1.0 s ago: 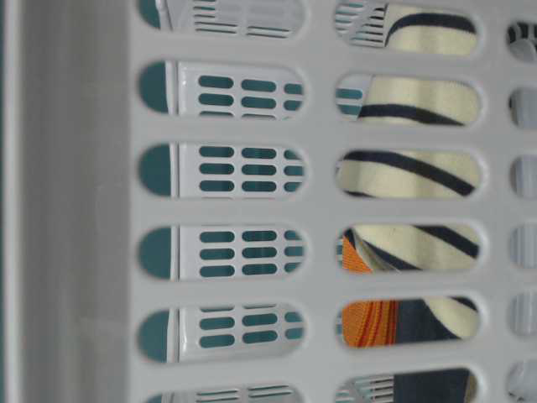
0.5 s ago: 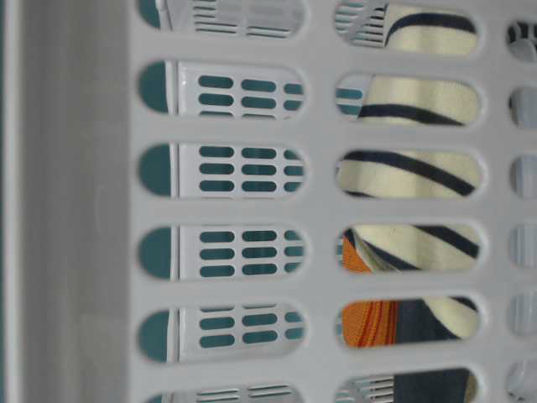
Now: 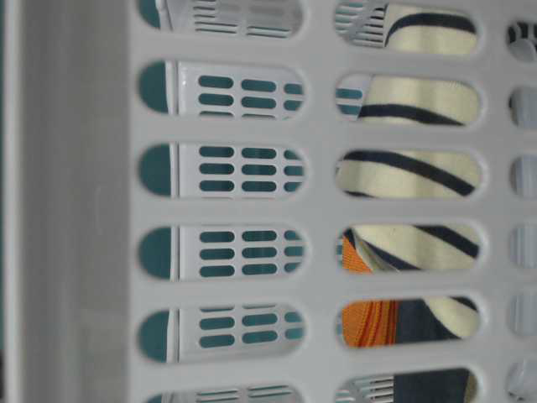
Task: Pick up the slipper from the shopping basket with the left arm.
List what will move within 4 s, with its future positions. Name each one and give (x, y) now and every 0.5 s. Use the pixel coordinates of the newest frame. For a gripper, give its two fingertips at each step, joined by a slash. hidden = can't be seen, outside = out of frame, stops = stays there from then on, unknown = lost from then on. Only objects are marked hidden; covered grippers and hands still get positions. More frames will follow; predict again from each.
cream slipper with navy stripes: (421, 200) (421, 200) (426, 200) (329, 195) (114, 173) (1, 151) (1, 151) (1, 155) (1, 156)
left gripper: outside (285, 215)/(257, 197) (376, 192)/(361, 205) (321, 173)/(320, 199) (175, 163)/(183, 185) outside outside outside outside

